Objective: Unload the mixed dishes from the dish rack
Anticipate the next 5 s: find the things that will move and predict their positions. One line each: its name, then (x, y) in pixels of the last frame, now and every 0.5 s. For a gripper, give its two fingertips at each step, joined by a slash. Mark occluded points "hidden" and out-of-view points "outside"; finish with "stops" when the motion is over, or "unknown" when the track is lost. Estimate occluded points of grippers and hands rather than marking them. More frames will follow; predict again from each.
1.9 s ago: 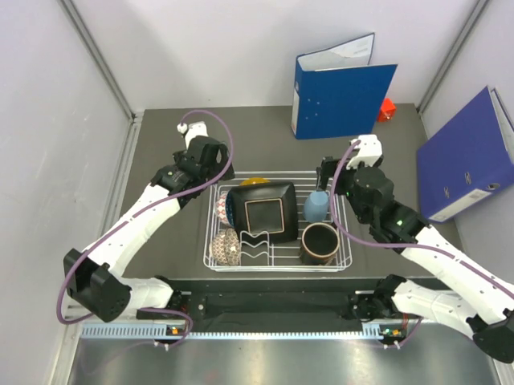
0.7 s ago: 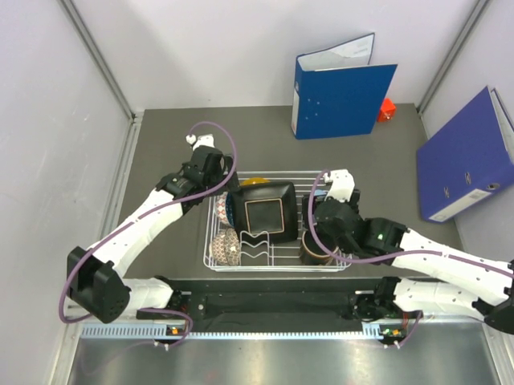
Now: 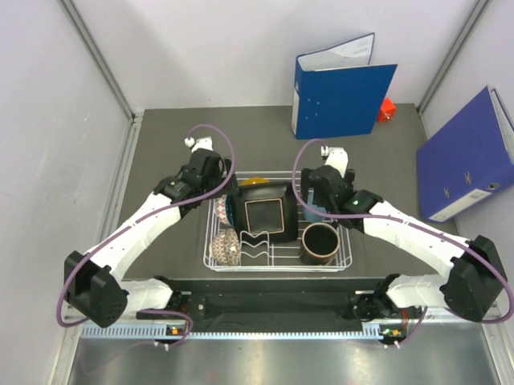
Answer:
light blue cup: (316, 206) (315, 207) (314, 208) (315, 175) (308, 149) (284, 154) (262, 154) (209, 135) (159, 135) (146, 151) (146, 154)
robot's left gripper: (208, 190)/(235, 185) (209, 192)/(236, 188) (210, 192)/(237, 187) (205, 191)/(232, 185) (220, 154)/(241, 146) (254, 153)/(259, 149) (258, 155)/(260, 153) (241, 147)/(242, 146) (163, 132)/(164, 131) (155, 147)/(157, 146) (153, 152)/(154, 151)
robot's right gripper: (306, 190)/(335, 190) (299, 193)/(326, 192) (307, 198)/(325, 198) (309, 177)/(329, 177) (306, 142)/(317, 145) (290, 141)/(293, 142) (266, 145)/(268, 146) (274, 142)/(292, 146) (329, 157)/(358, 166) (329, 175)/(358, 181) (324, 179)/(353, 184)

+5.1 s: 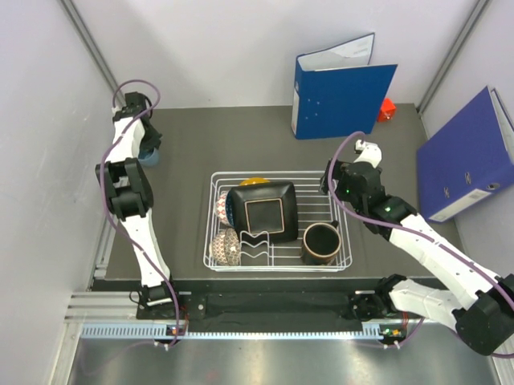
robot's left gripper: (155, 151)/(156, 150) (156, 145)/(158, 144) (157, 159)/(166, 152) (148, 147)/(168, 131) (175, 125)/(201, 113) (205, 169)/(237, 165) (220, 218)/(246, 217) (216, 235)/(234, 233) (214, 239)/(225, 238) (213, 239)/(214, 239) (212, 239)/(214, 239)
robot's right gripper: (323, 179)/(352, 184) (320, 179)/(348, 184) (320, 179)/(348, 184) (319, 180)/(348, 184) (323, 179)/(351, 183) (330, 175)/(359, 180) (326, 182)/(355, 186) (327, 192)/(356, 195) (327, 194)/(355, 197) stops

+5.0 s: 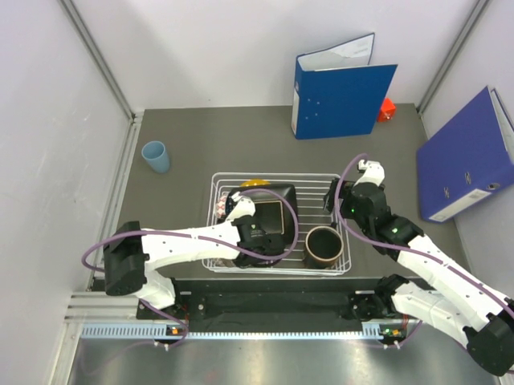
brown patterned bowl: (226, 249) (244, 251) (250, 250) (256, 248) (244, 252) (240, 255) (241, 254) (241, 253) (229, 246) (220, 237) (222, 231)
blue patterned bowl: (228, 209) (243, 211) (249, 210) (255, 208) (245, 212) (243, 216) (243, 214) (243, 214) (233, 209) (225, 201) (225, 198)
white wire dish rack: (276, 224) (295, 223) (302, 223) (309, 222) (297, 229) (293, 232) (293, 233) (293, 232) (281, 228) (271, 220) (270, 217)
black square plate: (263, 214) (280, 214) (286, 213) (293, 212) (284, 220) (281, 224) (283, 225) (282, 223) (271, 218) (262, 210) (261, 206)
dark brown mug: (323, 246) (340, 245) (347, 245) (354, 246) (346, 255) (341, 260) (341, 261) (341, 261) (322, 255) (315, 245) (313, 239)
yellow dish: (255, 192) (269, 192) (276, 190) (282, 189) (274, 195) (272, 199) (273, 198) (272, 197) (263, 193) (255, 186) (254, 182)
robot's left gripper: (212, 239)/(214, 239) (238, 240)/(240, 240) (239, 239)/(241, 239) (244, 234)/(246, 234) (230, 239)/(232, 239) (226, 241)/(229, 242) (229, 238)/(231, 239) (229, 238)/(231, 239) (218, 231)/(221, 231) (210, 221)/(213, 222) (211, 216)/(213, 217)
robot's right gripper: (326, 196)/(355, 199) (325, 196)/(354, 199) (325, 196)/(353, 199) (324, 194)/(352, 197) (322, 195)/(350, 197) (322, 194)/(350, 197) (338, 191)/(368, 197) (338, 205)/(363, 209) (345, 206)/(346, 206) (336, 197)/(336, 197) (328, 192)/(335, 193)

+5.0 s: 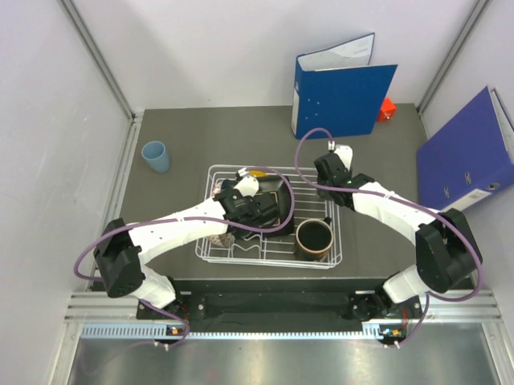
brown patterned bowl: (222, 230) hidden hidden (265, 179) (288, 169) (294, 164) (304, 161) (348, 145) (380, 136) (374, 149) (373, 158)
robot's left gripper: (212, 214)/(214, 215) (225, 200)/(227, 201) (228, 188)/(230, 189) (235, 166)/(237, 166) (268, 159)/(270, 159) (276, 156)/(278, 156) (276, 156)/(278, 157) (249, 139)/(282, 140) (235, 149)/(267, 148) (236, 160)/(268, 160) (239, 167)/(270, 168)
robot's right gripper: (323, 191)/(336, 192) (316, 186)/(340, 188) (316, 179)/(341, 181) (317, 151)/(340, 154) (301, 163)/(318, 163) (296, 167)/(306, 167) (308, 164)/(308, 164) (339, 145)/(339, 146) (388, 153)/(389, 153) (383, 166)/(383, 166) (384, 170)/(385, 171)

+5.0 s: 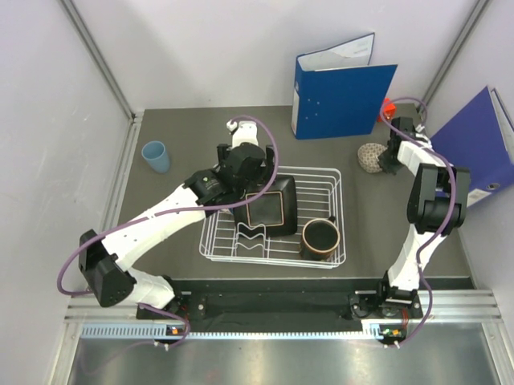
blue patterned bowl: (230, 198) (230, 198) (230, 198) hidden hidden hidden hidden hidden (230, 198) (231, 195) (241, 186)
robot's left gripper: (239, 167)/(270, 168) (238, 170)/(269, 171) (230, 170)/(261, 171) (210, 172)/(237, 171) (211, 183)/(224, 183) (212, 191)/(225, 192) (216, 194)/(218, 194) (214, 192)/(216, 193) (213, 192)/(215, 192) (212, 193)/(213, 193) (219, 172)/(221, 173)
robot's right gripper: (384, 170)/(385, 171) (380, 164)/(387, 172) (376, 125)/(394, 146) (323, 158)/(350, 167) (325, 167)/(353, 174) (324, 172)/(352, 178) (323, 174)/(350, 180) (325, 177)/(352, 183) (334, 194)/(341, 195) (337, 195)/(337, 195) (335, 192)/(335, 192)

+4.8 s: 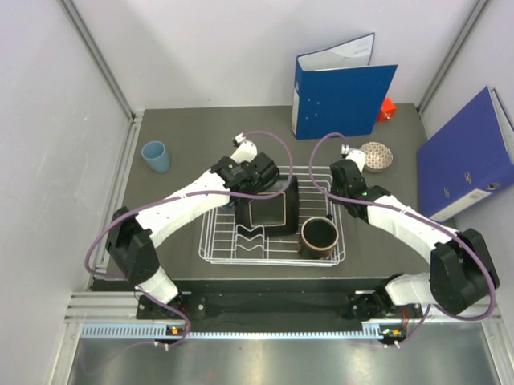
blue patterned bowl: (233, 191) (254, 178) (253, 178) (252, 176) (272, 167) (291, 158) (296, 160) (300, 162) (301, 163) (327, 144) (360, 137)
black square plate: (267, 205) (279, 202) stops
robot's left gripper: (213, 183)/(215, 184) (227, 165)/(229, 165) (224, 164)/(226, 165) (223, 163)/(225, 163) (239, 158)/(241, 158) (270, 155)/(272, 156) (278, 158)/(280, 158) (281, 159)/(283, 159) (280, 159)/(281, 159) (259, 142)/(291, 144) (239, 155)/(271, 155)
robot's right gripper: (336, 193)/(336, 193) (334, 191)/(334, 191) (333, 190)/(333, 190) (320, 187)/(348, 191) (320, 162)/(348, 167) (314, 156)/(340, 160) (313, 150)/(338, 154) (314, 157)/(319, 157) (312, 163)/(313, 163) (346, 147)/(346, 147) (382, 142)/(382, 142)

